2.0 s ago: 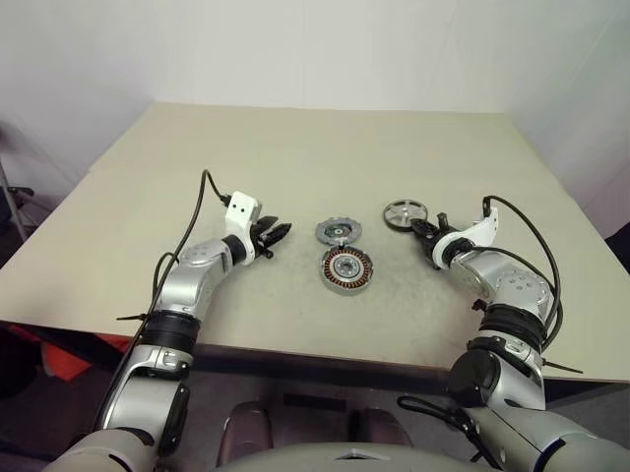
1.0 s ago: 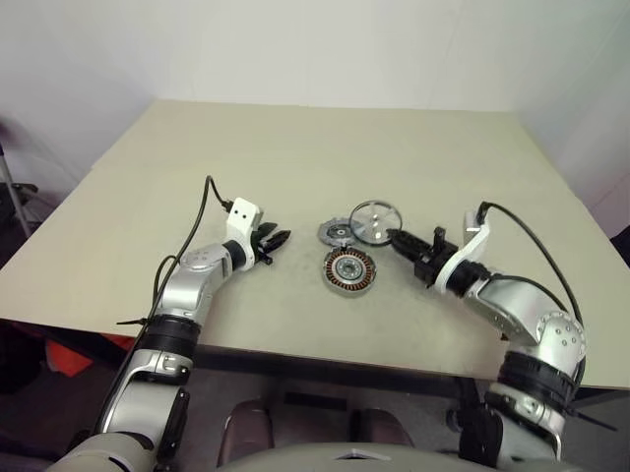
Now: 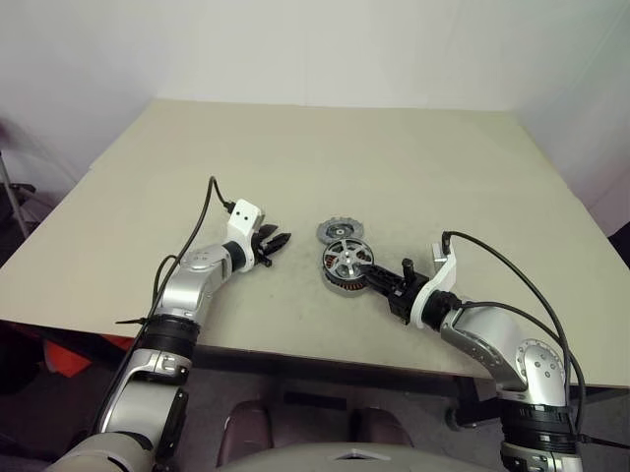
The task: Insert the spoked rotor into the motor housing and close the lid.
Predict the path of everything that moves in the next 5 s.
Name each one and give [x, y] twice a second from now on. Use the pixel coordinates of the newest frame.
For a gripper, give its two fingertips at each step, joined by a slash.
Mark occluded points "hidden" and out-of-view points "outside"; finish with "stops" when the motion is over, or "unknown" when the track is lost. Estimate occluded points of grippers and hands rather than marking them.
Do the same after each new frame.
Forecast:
right gripper: [359, 265]/[362, 272] [365, 256]/[370, 267] [371, 247]/[378, 263] [371, 240]/[382, 239] [358, 250]/[366, 247] [351, 259]/[358, 255] [344, 257]/[351, 253] [342, 266]/[350, 262] [379, 248]/[385, 243] [383, 248]/[389, 248] [377, 256]/[383, 258]

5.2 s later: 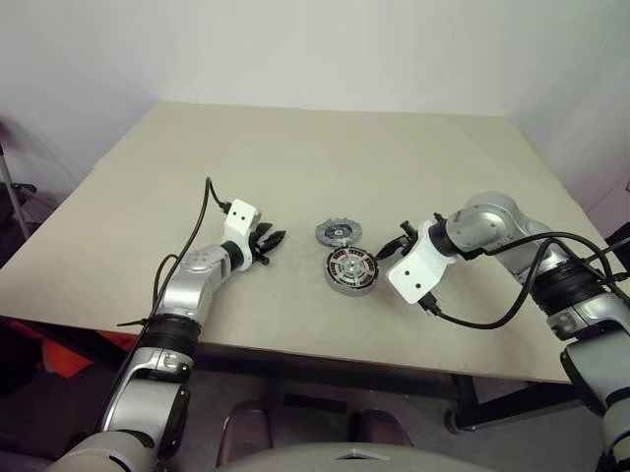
silver spoked rotor: [352, 267] [349, 266] [348, 263] [353, 253] [355, 249] [344, 254] [337, 258] [339, 258] stops
round motor housing with copper coils: [352, 271] [349, 270] [347, 266] [349, 255] [351, 252] [343, 257] stops
gray round housing lid: [340, 232] [336, 232] [341, 230] [369, 228] [386, 246] [392, 261] [390, 272] [390, 272] [391, 271] [392, 269] [391, 265]
left gripper: [273, 224]/[286, 231] [279, 227]/[292, 234] [282, 225]/[295, 232] [280, 225]/[294, 232] [278, 227]/[291, 234] [274, 227]/[287, 234] [271, 225]/[285, 231] [278, 228]/[291, 234] [285, 230]/[298, 238] stops
right gripper: [375, 260]/[380, 262] [366, 262]/[373, 268] [370, 267]/[378, 278] [364, 271]/[372, 275] [353, 269]/[356, 260] [335, 266]/[341, 258] [323, 257]/[330, 251] [347, 261]/[355, 262] [372, 265]/[380, 273] [388, 264]/[402, 293] [386, 251]/[396, 281]

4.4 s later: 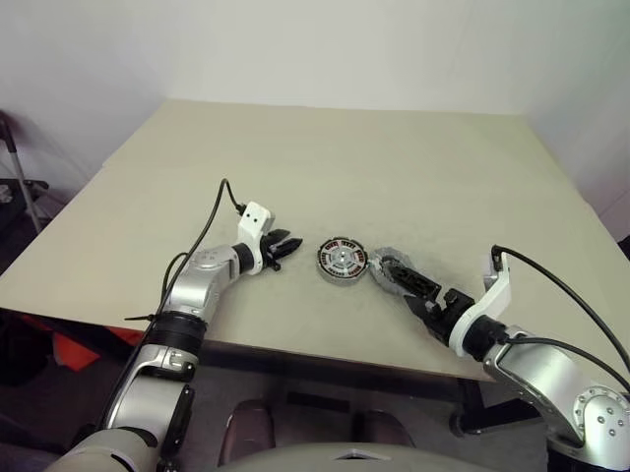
gray round housing lid: [392, 270] [391, 265] [390, 261] [373, 254] [345, 247] [345, 249] [345, 250] [344, 250] [344, 247] [344, 250] [345, 258]
left gripper: [290, 232]/[303, 239] [289, 229]/[302, 237] [287, 226]/[300, 235] [285, 225]/[297, 233] [283, 223]/[296, 232] [282, 221]/[294, 230] stops
right gripper: [389, 266]/[404, 295] [386, 253]/[397, 284] [384, 240]/[390, 272] [369, 220]/[377, 251] [344, 209]/[360, 229] [334, 227]/[360, 225] [328, 246]/[358, 229] [327, 252]/[357, 233] [330, 248]/[359, 232] [330, 251]/[359, 235] [332, 261]/[357, 243]

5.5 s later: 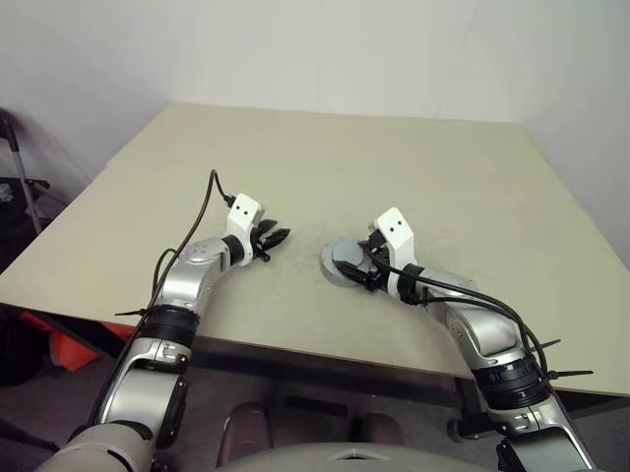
round motor housing with copper coils: [345, 264] [345, 264] [345, 264] [345, 265] [345, 265] [346, 268] [345, 268] [341, 266] [338, 265] [336, 264] [352, 238]
gray round housing lid: [345, 258] [345, 258] [345, 258] [345, 259] [345, 259] [347, 262] [345, 262] [342, 260] [338, 258] [336, 258] [352, 231]
left gripper: [278, 221]/[290, 229] [278, 221]/[290, 230] [279, 222]/[291, 230] [309, 228]/[319, 232] [324, 243]/[331, 246] [326, 248]/[332, 252] [323, 248]/[329, 251] [319, 245]/[325, 249] [315, 243]/[321, 247] [309, 248]/[316, 252] [292, 215]/[288, 222]
right gripper: [332, 260]/[357, 242] [331, 260]/[356, 241] [331, 262]/[356, 242] [331, 263]/[355, 243] [332, 263]/[355, 243] [335, 268]/[362, 245] [341, 267]/[366, 255] [337, 260]/[359, 266] [334, 253]/[352, 278] [333, 255]/[346, 276] [353, 224]/[360, 249]

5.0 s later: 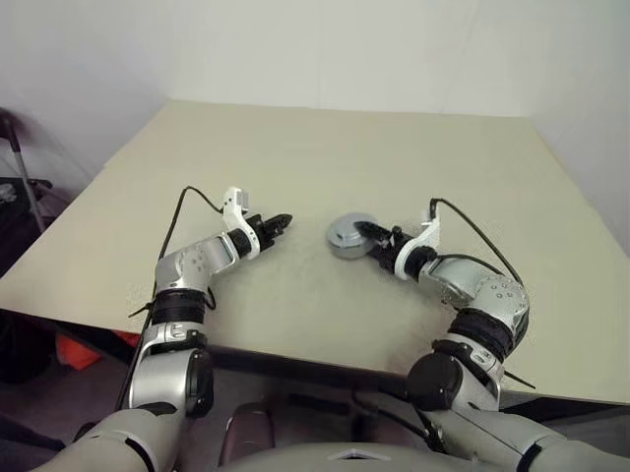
round motor housing with copper coils: [352, 238] [348, 213] [317, 204] [312, 215] [313, 212] [279, 217] [234, 220] [224, 221] [223, 221] [217, 220] [217, 220]
gray round housing lid: [352, 231] [348, 206] [317, 198] [312, 210] [313, 207] [280, 212] [234, 214] [224, 215] [223, 215] [217, 215] [217, 215]
left gripper: [292, 215]/[288, 222] [293, 197]/[286, 216] [300, 186]/[299, 216] [319, 190]/[311, 221] [316, 192]/[310, 219] [281, 196]/[277, 223] [232, 200]/[232, 226] [234, 193]/[242, 218] [255, 187]/[275, 203] [291, 196]/[319, 212] [297, 199]/[325, 217]
right gripper: [353, 224]/[360, 249] [350, 199]/[358, 227] [319, 192]/[331, 220] [312, 204]/[325, 231] [312, 198]/[326, 228] [342, 188]/[355, 216] [348, 186]/[360, 213] [355, 194]/[372, 212] [369, 206]/[392, 209] [385, 220]/[415, 208] [393, 222]/[425, 209]

